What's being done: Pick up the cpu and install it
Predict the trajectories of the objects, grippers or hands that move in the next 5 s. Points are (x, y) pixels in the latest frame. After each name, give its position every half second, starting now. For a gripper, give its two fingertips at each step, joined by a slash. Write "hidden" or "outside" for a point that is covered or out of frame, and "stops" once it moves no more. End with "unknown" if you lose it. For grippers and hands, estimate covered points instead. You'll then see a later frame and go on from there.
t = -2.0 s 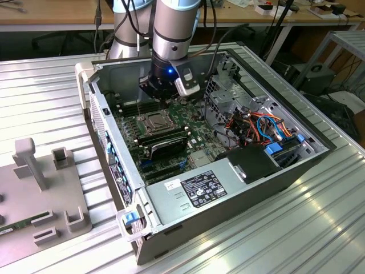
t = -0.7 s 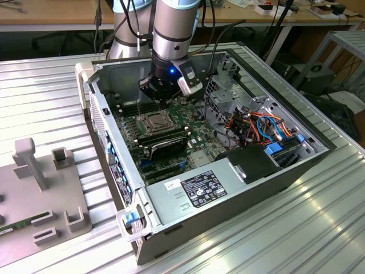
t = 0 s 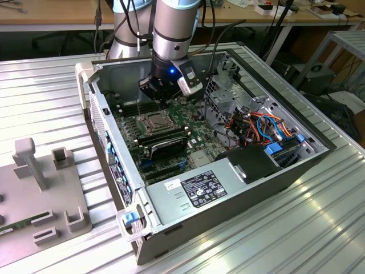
gripper: (162, 110)/(162, 110) (163, 112)/(163, 112) (161, 113)/(161, 113) (161, 114)/(161, 114) (160, 115)/(160, 115) (160, 116)/(159, 117) stops

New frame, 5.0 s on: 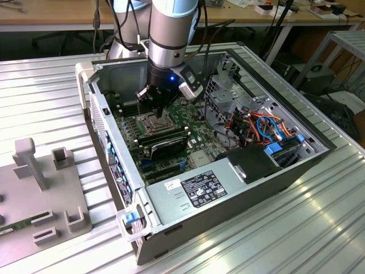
gripper: (159, 118)/(159, 118) (159, 117)/(159, 118) (159, 117)/(159, 117) (158, 118)/(158, 118) (155, 120)/(155, 120) (153, 122)/(152, 122) (151, 124)/(151, 124) (151, 126)/(150, 126) (151, 126)/(150, 126) (151, 124)/(151, 124) (151, 121)/(151, 121)

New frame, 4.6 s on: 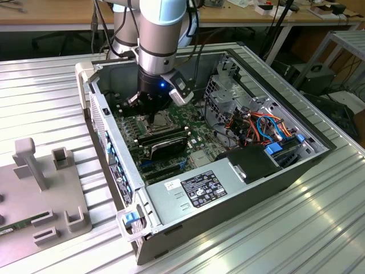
gripper: (151, 123)/(151, 123) (152, 120)/(151, 120) (152, 118)/(152, 118) (152, 118)/(152, 118) (157, 117)/(157, 117) (161, 116)/(161, 116) (161, 116)/(161, 116) (161, 116)/(161, 116) (161, 116)/(161, 116) (157, 117)/(157, 118) (152, 119)/(152, 119)

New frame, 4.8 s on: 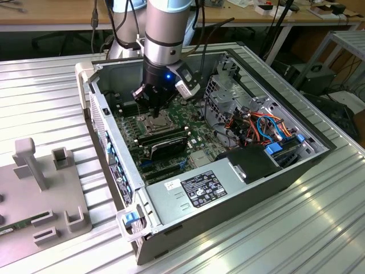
gripper: (154, 118)/(154, 118) (152, 119)/(152, 119) (151, 119)/(151, 119) (151, 119)/(151, 119) (149, 120)/(148, 120) (144, 120)/(144, 120) (145, 116)/(144, 117) (144, 115)/(144, 115) (141, 115)/(141, 115) (139, 114)/(139, 114) (136, 112)/(136, 112)

